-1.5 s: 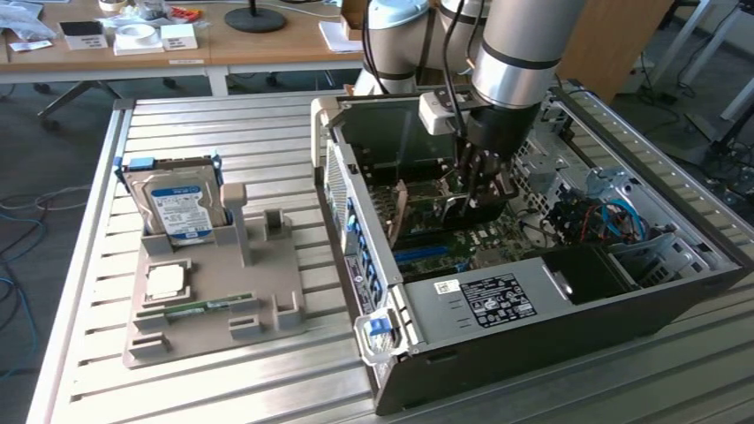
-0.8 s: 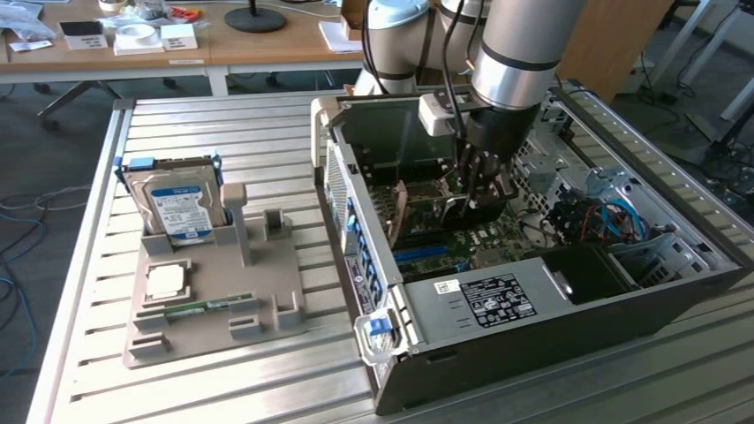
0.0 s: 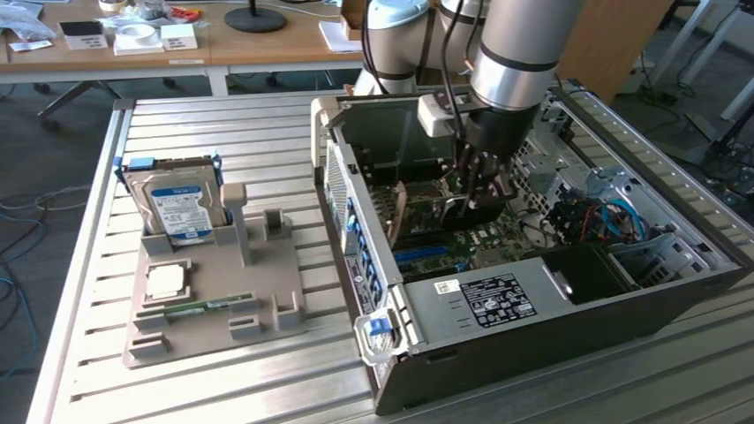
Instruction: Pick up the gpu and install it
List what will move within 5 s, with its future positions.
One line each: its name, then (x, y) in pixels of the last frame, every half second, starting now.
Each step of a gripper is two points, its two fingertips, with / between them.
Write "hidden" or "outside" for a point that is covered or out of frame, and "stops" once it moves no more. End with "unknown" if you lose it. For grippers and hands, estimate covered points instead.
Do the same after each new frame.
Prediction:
black graphics card: (448, 216) (447, 216) (447, 217) (446, 217) (445, 218) (444, 220) (442, 222) (441, 224) (439, 226) (436, 228) (433, 229)
gripper: (463, 204)/(468, 213) (462, 204)/(467, 214) (462, 204)/(467, 214) (462, 205)/(467, 214) (461, 206)/(467, 215) (460, 208)/(465, 217) (457, 209)/(462, 219) (454, 214)/(459, 223) (453, 215)/(458, 224) (449, 216)/(454, 226) (446, 219)/(451, 229)

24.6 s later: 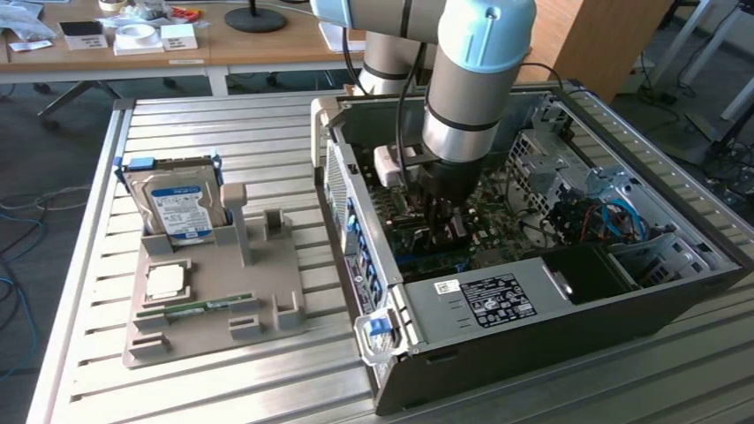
gripper: (428, 237)/(433, 246) (428, 237)/(433, 246) (428, 235)/(433, 248) (427, 233)/(434, 250) (428, 228)/(436, 245) (431, 220)/(439, 238) (433, 212)/(441, 230) (435, 205)/(444, 223) (437, 202)/(445, 219) stops

